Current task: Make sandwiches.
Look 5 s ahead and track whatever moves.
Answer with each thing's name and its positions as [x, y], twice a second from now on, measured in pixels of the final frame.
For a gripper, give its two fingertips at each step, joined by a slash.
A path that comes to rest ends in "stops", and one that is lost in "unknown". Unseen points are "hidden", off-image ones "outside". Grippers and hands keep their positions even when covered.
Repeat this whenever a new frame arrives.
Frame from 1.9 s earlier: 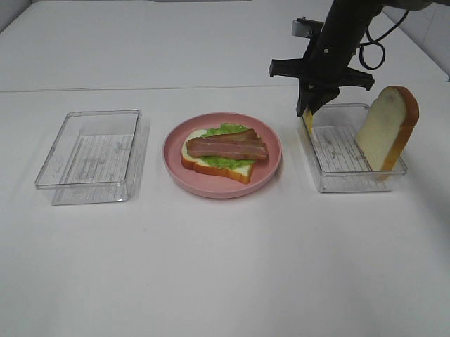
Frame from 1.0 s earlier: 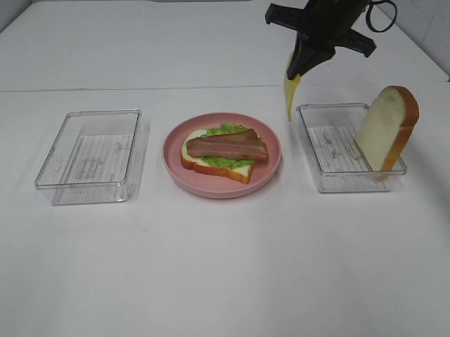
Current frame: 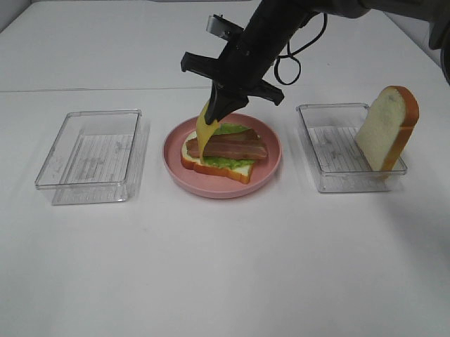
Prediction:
yellow cheese slice: [206, 129] [214, 136] [221, 143] [227, 148] stops
white bread slice: [387, 131] [387, 131] [387, 131] [387, 131] [387, 131] [387, 131] [356, 120] [299, 101] [242, 82] [199, 113] [203, 136]
black robot gripper: [207, 124]/[214, 121] [250, 98]/[270, 96] [292, 72]/[327, 70] [338, 50]/[386, 50] [371, 74]/[422, 79] [381, 106]/[419, 104] [357, 105]/[384, 97] [303, 84]/[330, 79] [249, 64]/[275, 62] [207, 93]/[231, 95] [209, 115]/[238, 123]

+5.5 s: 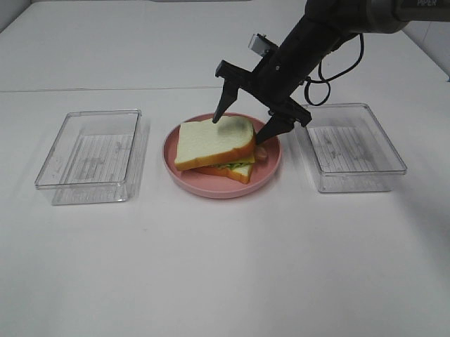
black robot gripper: [214, 122]/[258, 143] [259, 114]/[310, 120] [286, 37]/[345, 42] outside outside outside outside outside outside outside outside

